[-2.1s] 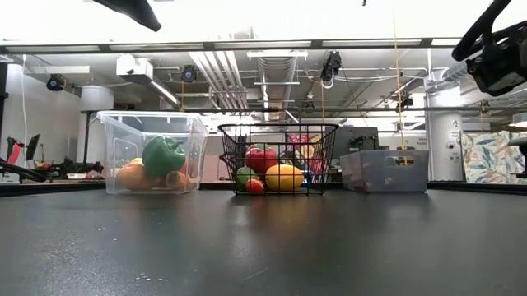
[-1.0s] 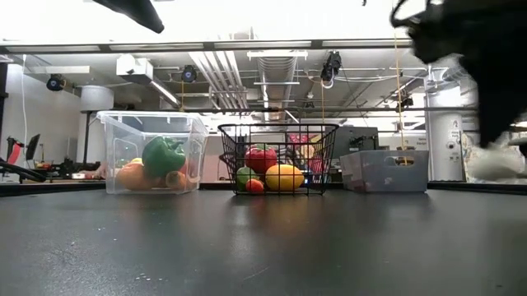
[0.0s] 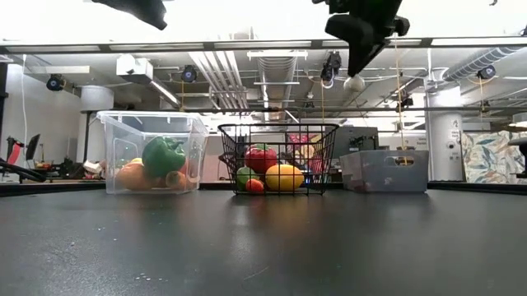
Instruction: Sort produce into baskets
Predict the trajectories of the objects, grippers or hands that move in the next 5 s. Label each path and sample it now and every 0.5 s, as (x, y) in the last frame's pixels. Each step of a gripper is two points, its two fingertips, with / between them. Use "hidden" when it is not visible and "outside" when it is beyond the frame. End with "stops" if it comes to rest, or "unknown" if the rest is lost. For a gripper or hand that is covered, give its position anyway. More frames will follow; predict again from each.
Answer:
white garlic bulb: (354, 84) (388, 114) (379, 136) (376, 153) (374, 166) (374, 175) (374, 180) stops
left gripper: (163, 29)/(165, 12) (157, 35)/(162, 12) (158, 35)/(163, 11) (158, 36)/(162, 14) (158, 37)/(161, 16) (158, 37)/(162, 16) (158, 36)/(162, 15) (155, 38)/(156, 16) (135, 49)/(128, 22) outside outside
right gripper: (351, 76)/(356, 74) (383, 110)/(388, 107) (374, 132)/(379, 129) (372, 146)/(377, 143) (370, 160)/(375, 157) (371, 168)/(375, 165) (370, 171)/(376, 170) (366, 159)/(377, 162) (360, 114)/(369, 118) (347, 96)/(355, 104) (347, 83)/(355, 94)

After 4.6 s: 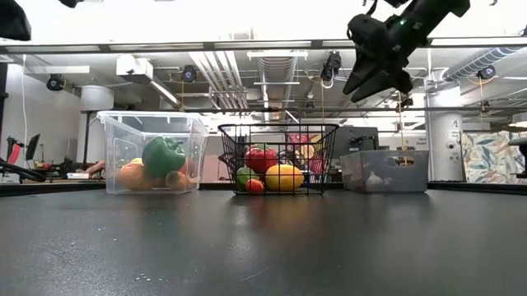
red pomegranate: hidden hidden hidden hidden hidden hidden hidden hidden (102, 2) (181, 25) (211, 10)
left gripper: outside outside outside outside outside outside outside outside outside (197, 13)/(201, 23) (204, 3)/(215, 5)
right gripper: (344, 93)/(352, 101) (347, 81)/(355, 92) (349, 71)/(357, 85) (345, 67)/(355, 84) (345, 67)/(355, 85) (346, 69)/(355, 86) (346, 69)/(355, 86) (344, 67)/(353, 85) (333, 22)/(334, 44) (328, 3)/(328, 21) (294, 0)/(296, 3)

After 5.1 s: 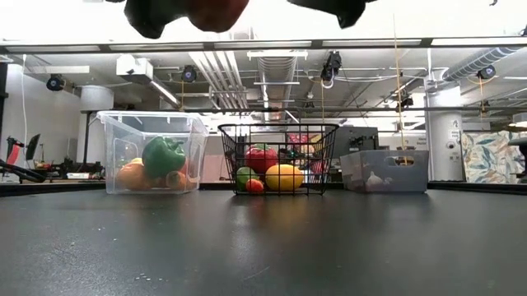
red pomegranate: (215, 4) (215, 3) (214, 1) (214, 0) (215, 0) (230, 0) (253, 26) (278, 69) (302, 112) (300, 132) (295, 146)
left gripper: (206, 0)/(218, 0) (210, 0)/(217, 0) (215, 0)/(215, 0) (219, 0)/(214, 0) (220, 10)/(211, 0) (204, 45)/(190, 2) (192, 67)/(178, 8) (190, 72)/(177, 17) (189, 77)/(177, 25) stops
right gripper: (287, 0)/(288, 0) outside outside outside outside outside outside outside (301, 116)/(315, 109) (294, 129)/(308, 122) (290, 144)/(304, 135)

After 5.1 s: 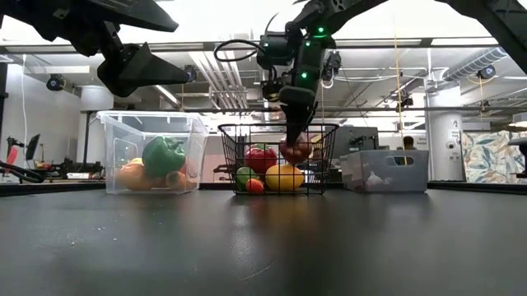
red pomegranate: (296, 148) (306, 170) stops
left gripper: (189, 78)/(177, 27) (189, 78)/(177, 27) (189, 76)/(178, 25) (192, 70)/(180, 21) (195, 64)/(182, 16) (199, 54)/(186, 10) (206, 35)/(194, 0) (210, 39)/(197, 0) (211, 41)/(198, 0) (216, 13)/(202, 0) (222, 0)/(209, 0)
right gripper: (290, 146)/(304, 136) (287, 143)/(301, 132) (279, 84)/(290, 97) outside outside outside outside outside outside (506, 4)/(520, 7) outside

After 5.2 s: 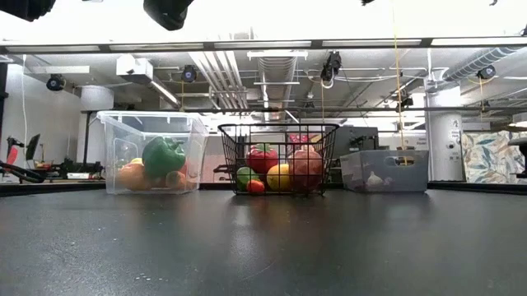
white cauliflower floret: hidden hidden hidden hidden hidden (213, 13) (179, 51) (166, 92) (158, 122) (156, 133) (154, 145)
left gripper: (224, 0)/(212, 0) (224, 0)/(214, 0) (233, 0)/(226, 0) (234, 0)/(231, 0) (229, 0)/(227, 0) (208, 13)/(209, 9) (177, 53)/(180, 44) (164, 95)/(167, 87) (156, 124)/(159, 118) (152, 134)/(156, 128) (153, 123)/(157, 116)

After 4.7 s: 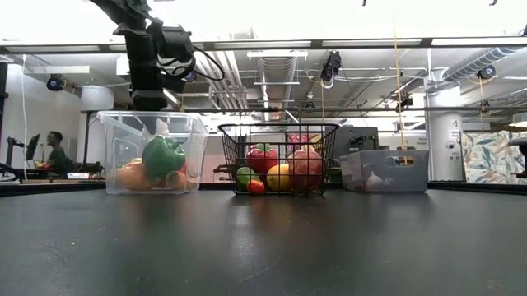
white cauliflower floret: (156, 134) (153, 153) (151, 156) stops
small green vegetable: hidden hidden hidden hidden hidden hidden hidden hidden hidden (333, 51) (338, 79)
left gripper: (152, 134)/(156, 127) (154, 115)/(158, 108) (179, 55)/(184, 39) (185, 26)/(180, 5) (190, 25)/(185, 0) (192, 31)/(189, 4) (192, 32)/(190, 5) (192, 32)/(189, 5) (191, 33)/(189, 4) (186, 41)/(181, 5) (185, 42)/(180, 4)
right gripper: outside outside outside (373, 26)/(388, 71) outside outside outside outside outside (324, 45)/(338, 52) (331, 78)/(342, 80)

